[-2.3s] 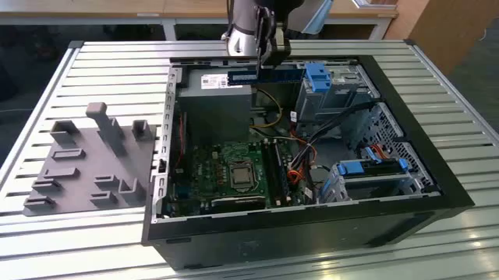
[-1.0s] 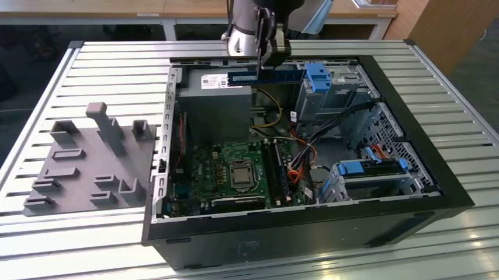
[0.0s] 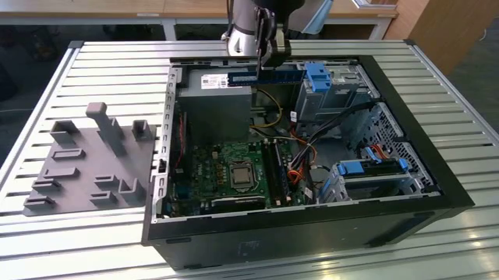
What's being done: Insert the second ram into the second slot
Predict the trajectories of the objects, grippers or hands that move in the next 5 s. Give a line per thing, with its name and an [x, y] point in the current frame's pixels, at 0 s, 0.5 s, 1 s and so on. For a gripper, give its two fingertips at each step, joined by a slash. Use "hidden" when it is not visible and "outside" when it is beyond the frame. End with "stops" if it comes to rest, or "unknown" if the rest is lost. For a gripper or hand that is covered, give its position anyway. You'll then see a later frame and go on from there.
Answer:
blue RAM stick: [266, 78] [266, 79] [267, 80] [267, 80] [267, 81] [267, 82] [268, 84] [268, 85] [269, 87] stops
gripper: [264, 77]/[264, 78] [264, 78]/[264, 79] [264, 78]/[265, 80] [264, 79]/[265, 80] [265, 80]/[265, 81] [265, 81]/[265, 83] [265, 82]/[266, 84] [265, 84]/[266, 85] [266, 86]/[266, 87] [266, 88]/[267, 89] [267, 90]/[267, 91]

